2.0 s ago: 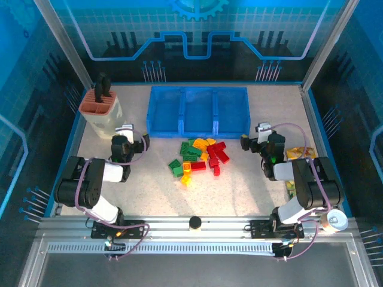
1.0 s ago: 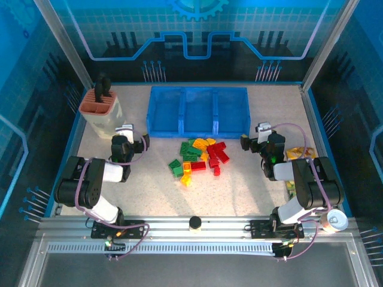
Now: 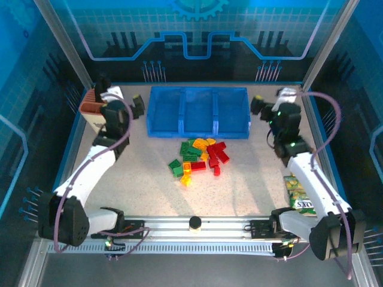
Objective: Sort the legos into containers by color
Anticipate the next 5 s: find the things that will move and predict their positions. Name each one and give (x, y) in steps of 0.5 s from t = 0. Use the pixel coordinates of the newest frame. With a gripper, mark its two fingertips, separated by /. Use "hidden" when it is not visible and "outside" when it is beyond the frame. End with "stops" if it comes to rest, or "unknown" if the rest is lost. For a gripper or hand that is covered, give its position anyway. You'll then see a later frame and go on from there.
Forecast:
small yellow lego brick: (186, 180) (186, 180) (186, 180) hidden hidden hidden hidden hidden (168, 116) (169, 125) (171, 126)
robot's left gripper: (112, 104)/(135, 98) (145, 137)/(166, 133) (161, 171)/(178, 170) (175, 179)/(190, 181) (181, 178)/(193, 180) (186, 179)/(192, 181) (160, 142)/(166, 141) (163, 113)/(169, 112) (164, 115)/(170, 114) (162, 115)/(172, 113) (143, 104)/(157, 100)
robot's right gripper: (259, 98)/(282, 102) (248, 121)/(269, 129) (225, 150)/(242, 149) (219, 163)/(235, 160) (223, 167)/(238, 165) (219, 166)/(233, 164) (221, 167)/(235, 166) (220, 168)/(233, 166) (220, 169)/(233, 167) (219, 170)/(232, 168) (217, 162)/(231, 160)

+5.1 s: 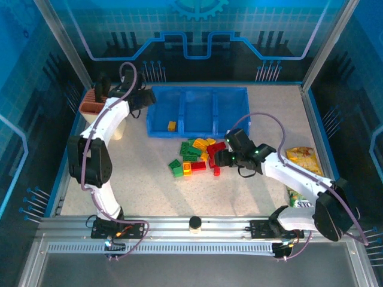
robot's left gripper: (138, 104)/(151, 100) (141, 115)/(151, 111) (143, 120)/(153, 116) (140, 129)/(152, 124) (150, 153)/(162, 150) (152, 159)/(165, 157) (154, 162)/(167, 160) (153, 165)/(166, 163) (149, 170)/(161, 167) (151, 175)/(163, 172) (160, 172)/(173, 169)
robot's right gripper: (218, 159)/(231, 158) (217, 143)/(226, 143) (215, 129)/(217, 129) (213, 145)/(221, 144) (215, 166)/(224, 164) (209, 168)/(220, 166) (217, 177)/(228, 175) (218, 173)/(224, 172) (226, 119)/(231, 119) (221, 116)/(235, 115) (222, 127)/(237, 126)

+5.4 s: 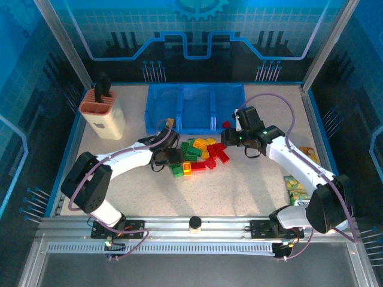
small green lego brick: (175, 164) hidden hidden hidden hidden (194, 114) (195, 105) (196, 103) (196, 103) (196, 103) hidden
robot's left gripper: (166, 160)/(179, 159) (165, 164)/(179, 163) (168, 165)/(182, 165) (174, 162)/(180, 162) (183, 132)/(188, 132) (186, 117)/(201, 116) (175, 129)/(193, 130) (165, 172)/(182, 172) (171, 172)/(185, 173) (174, 167)/(183, 167) (188, 119)/(196, 118)
robot's right gripper: (225, 138)/(239, 137) (227, 143)/(241, 143) (227, 145)/(241, 145) (227, 145)/(241, 145) (228, 152)/(241, 152) (233, 152)/(245, 153) (232, 154)/(244, 154) (228, 159)/(240, 159) (229, 160)/(241, 160) stops

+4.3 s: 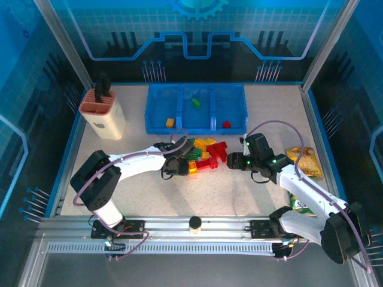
robot's left gripper: (175, 170)/(183, 171) (184, 134)/(193, 134) (187, 117)/(201, 117) (182, 116)/(199, 117) (168, 151)/(182, 150) (174, 154)/(187, 154) (176, 134)/(193, 133) (167, 146)/(184, 145) (176, 165)/(191, 165) (183, 170)/(197, 171) (188, 166)/(201, 167)
robot's right gripper: (229, 160)/(241, 160) (230, 160)/(241, 160) (233, 162)/(245, 162) (233, 164)/(245, 165) (224, 169)/(235, 168) (222, 167)/(234, 165) (228, 163)/(240, 162) (246, 142)/(262, 145) (241, 140)/(255, 142) (239, 146)/(253, 149) (239, 148)/(253, 150)

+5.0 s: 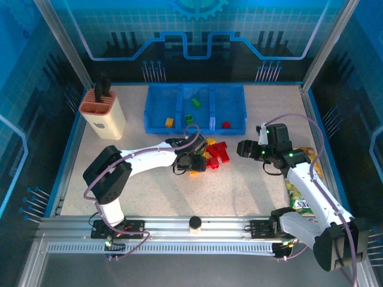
large yellow lego brick: (194, 168) (179, 148) (165, 128) (161, 116) (160, 117) (162, 116) stops
robot's left gripper: (188, 166)/(201, 167) (185, 164)/(191, 164) (159, 131)/(165, 130) (157, 112)/(162, 110) (153, 114)/(166, 111) (142, 123)/(155, 119) (141, 151)/(154, 148) (141, 160)/(152, 157) (140, 162)/(152, 159) (146, 165)/(157, 163) (154, 169)/(166, 168)
robot's right gripper: (239, 148)/(253, 150) (240, 149)/(253, 151) (238, 150)/(252, 152) (231, 156)/(245, 158) (230, 158)/(244, 159) (218, 163)/(233, 162) (214, 165)/(226, 163) (211, 165)/(222, 164) (214, 163)/(220, 162) (226, 135)/(232, 135) (228, 117)/(233, 117)

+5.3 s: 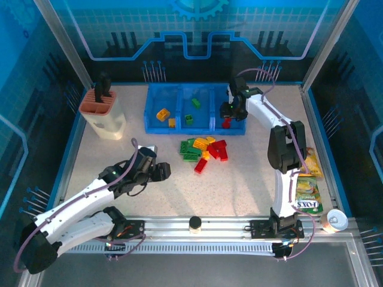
small red lego brick: (226, 124) (223, 124) (223, 124) (223, 124) (223, 124) hidden (224, 123) (229, 120) (235, 117) stops
small red lego brick: (227, 118) (234, 123) hidden (236, 124) stops
long red lego brick: (200, 166) (200, 166) (200, 166) hidden hidden hidden hidden hidden (226, 126) stops
robot's left gripper: (156, 170)/(168, 169) (169, 171)/(182, 173) (186, 166)/(199, 169) (193, 167)/(204, 170) (204, 159)/(210, 162) (221, 122)/(227, 123) (217, 114)/(223, 115) (214, 103)/(230, 107) (195, 117)/(209, 121) (168, 148)/(181, 150) (155, 160)/(168, 161)
robot's right gripper: (223, 116)/(232, 116) (224, 113)/(236, 112) (229, 135)/(241, 135) (236, 143)/(248, 144) (243, 145)/(254, 147) (247, 146)/(257, 148) (247, 150)/(256, 152) (246, 150)/(256, 152) (229, 157)/(241, 157) (218, 159)/(231, 157) (221, 161)/(230, 159)

